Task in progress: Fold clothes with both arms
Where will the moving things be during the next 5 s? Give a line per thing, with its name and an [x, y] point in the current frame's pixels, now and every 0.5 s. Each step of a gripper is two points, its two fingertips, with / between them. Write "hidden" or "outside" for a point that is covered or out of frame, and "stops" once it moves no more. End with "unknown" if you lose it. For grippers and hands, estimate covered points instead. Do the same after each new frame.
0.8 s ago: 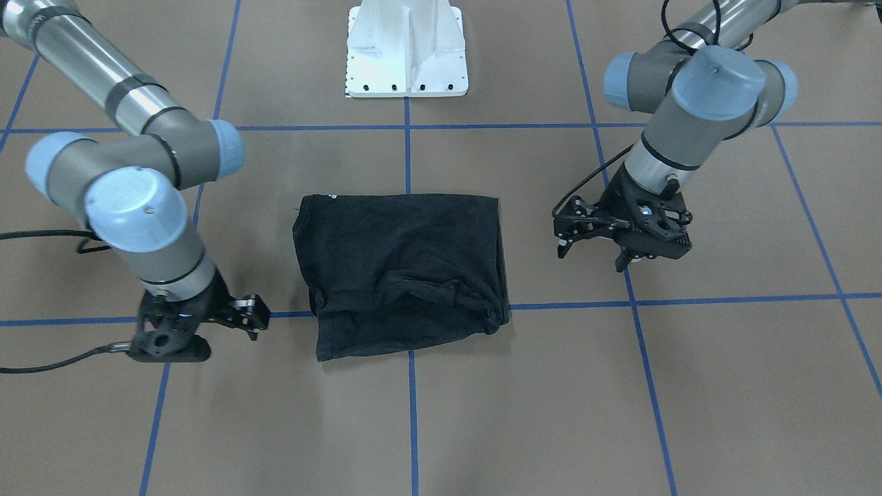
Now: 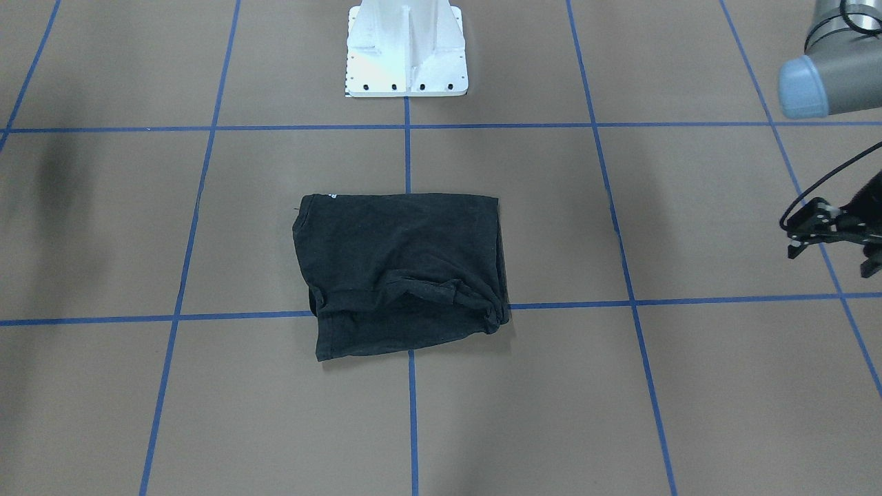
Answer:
robot's left gripper: [860, 273]/[793, 255] outside/[869, 231] outside outside outside outside outside outside stops

